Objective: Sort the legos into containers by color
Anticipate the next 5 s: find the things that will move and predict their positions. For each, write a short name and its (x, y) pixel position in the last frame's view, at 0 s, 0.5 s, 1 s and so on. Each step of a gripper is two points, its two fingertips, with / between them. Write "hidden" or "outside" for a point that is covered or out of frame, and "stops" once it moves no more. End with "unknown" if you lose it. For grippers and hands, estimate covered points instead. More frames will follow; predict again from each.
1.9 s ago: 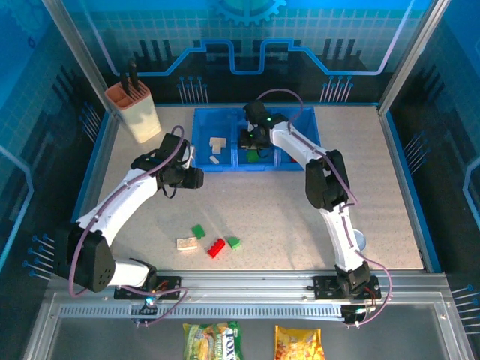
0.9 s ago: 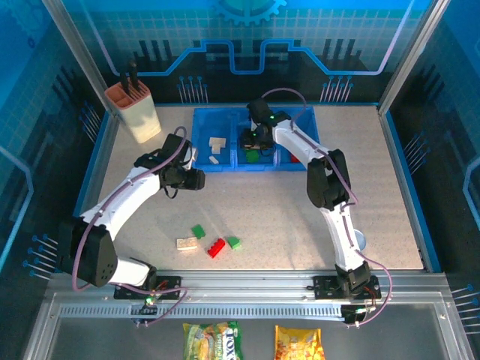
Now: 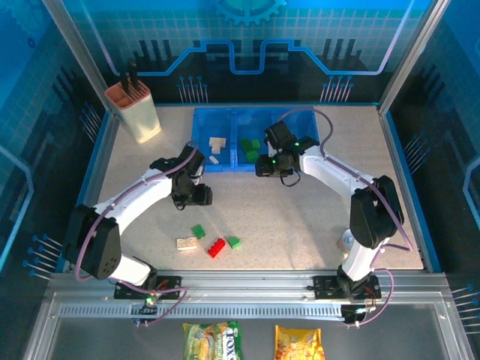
beige lego brick: (187, 243) (187, 243) (187, 243) (187, 243) (187, 243) (187, 242) hidden hidden hidden (215, 148) hidden
robot's left gripper: (192, 203)/(207, 203) (180, 235)/(201, 232) (172, 246)/(199, 241) (176, 247)/(200, 244) (178, 247)/(198, 244) (178, 246)/(196, 244) (183, 234)/(201, 232) (194, 207)/(211, 207) (200, 173)/(217, 173) (206, 150)/(222, 149) (207, 135)/(222, 134)
robot's right gripper: (260, 172)/(270, 172) (260, 185)/(271, 185) (263, 189)/(274, 189) (262, 192)/(273, 191) (259, 194)/(270, 193) (259, 194)/(270, 193) (261, 194)/(271, 193) (269, 204)/(280, 203) (275, 212)/(286, 210) (281, 216)/(292, 215) (282, 217)/(293, 216)

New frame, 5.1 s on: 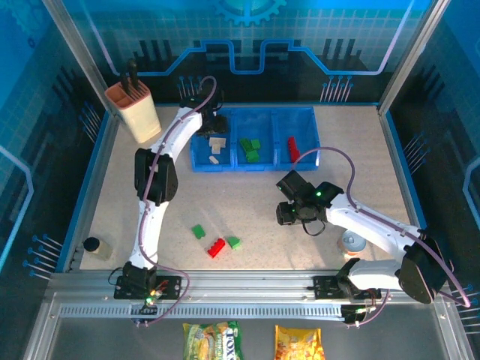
robot's left gripper: (206, 132)/(221, 131) (209, 130)/(224, 129) (208, 131)/(224, 130) (207, 132)/(223, 131) (197, 150)/(215, 148) (173, 170)/(192, 166) (151, 189)/(170, 183) (149, 183)/(168, 176) stops
robot's right gripper: (282, 217)/(294, 216) (284, 218)/(296, 217) (284, 218)/(296, 217) (282, 216)/(294, 215) (265, 218)/(276, 215) (235, 232)/(245, 226) (215, 249)/(228, 238) (210, 253)/(224, 240) (209, 255)/(223, 242) (205, 253)/(221, 239) (205, 253)/(222, 237)

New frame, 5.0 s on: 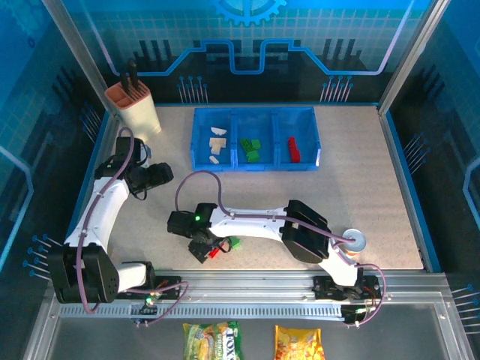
red lego brick: (216, 247) (216, 248) (214, 250) (214, 247) (235, 217) (281, 191) (294, 171) (298, 152) (297, 156) (297, 159) (296, 161)
robot's right gripper: (206, 254)/(222, 237) (207, 257)/(222, 242) (207, 257)/(222, 244) (209, 253)/(223, 242) (225, 221)/(240, 212) (275, 192)/(292, 189) (285, 170)/(301, 168) (289, 154)/(305, 153) (288, 161)/(303, 160) stops

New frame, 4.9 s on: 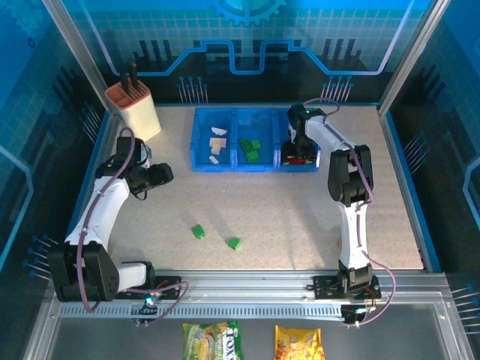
green lego brick: (234, 243) (234, 243) (234, 243) (234, 243) (234, 243) (234, 243) (234, 243) (234, 243) (234, 244) (234, 244) (242, 217)
robot's right gripper: (287, 164)/(303, 163) (288, 160)/(306, 160) (292, 162)/(311, 161) (273, 192)/(291, 187) (240, 223)/(257, 214) (226, 245)/(241, 234) (228, 250)/(241, 239) (230, 251)/(240, 241) (231, 250)/(239, 242) (231, 249)/(239, 243) (235, 228)/(243, 222)

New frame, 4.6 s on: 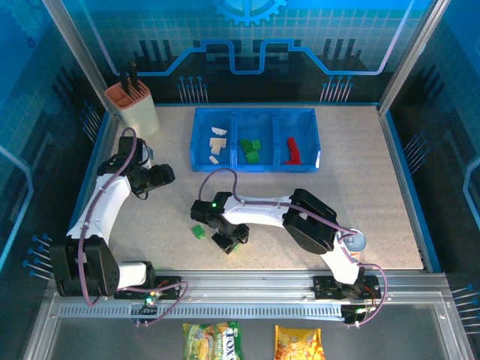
green lego brick: (234, 244) (244, 211) (253, 177) (260, 158) (264, 158) stops
green lego brick: (198, 232) (198, 232) (198, 232) (198, 232) (198, 232) (198, 232) (198, 232) (198, 232) (198, 232) (204, 229) (221, 212)
robot's left gripper: (152, 185)/(170, 178) (152, 185)/(170, 178) (152, 185)/(170, 178) (152, 185)/(170, 178) (152, 185)/(170, 178) (152, 185)/(170, 178) (155, 186)/(173, 180) (177, 199)/(196, 195) (187, 228)/(207, 226) (195, 231)/(206, 230) (219, 207)/(227, 207)
robot's right gripper: (232, 249)/(239, 242) (237, 218)/(245, 212) (250, 169)/(259, 166) (253, 154)/(262, 152) (258, 153)/(269, 152) (257, 152)/(269, 151) (249, 155)/(261, 153) (266, 173)/(279, 171) (281, 177)/(295, 177) (283, 176)/(297, 175) (295, 177)/(309, 176)

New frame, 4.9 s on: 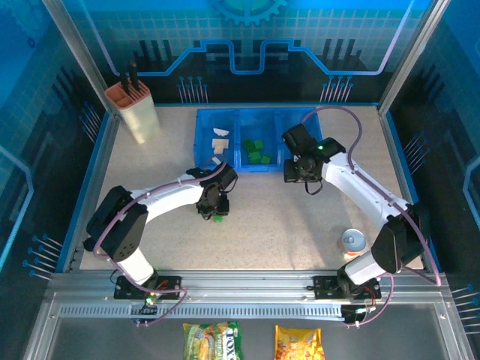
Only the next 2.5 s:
green lego brick: (217, 217) (235, 193) (252, 169) (259, 160) stops
robot's left gripper: (214, 214)/(221, 213) (246, 166)/(254, 166) (253, 148)/(267, 149) (226, 145)/(253, 149) (141, 183)/(170, 179) (147, 179)/(173, 177)
robot's right gripper: (290, 176)/(304, 175) (308, 183)/(322, 184) (320, 190)/(336, 192) (323, 191)/(351, 195) (318, 176)/(345, 176) (311, 170)/(337, 168)

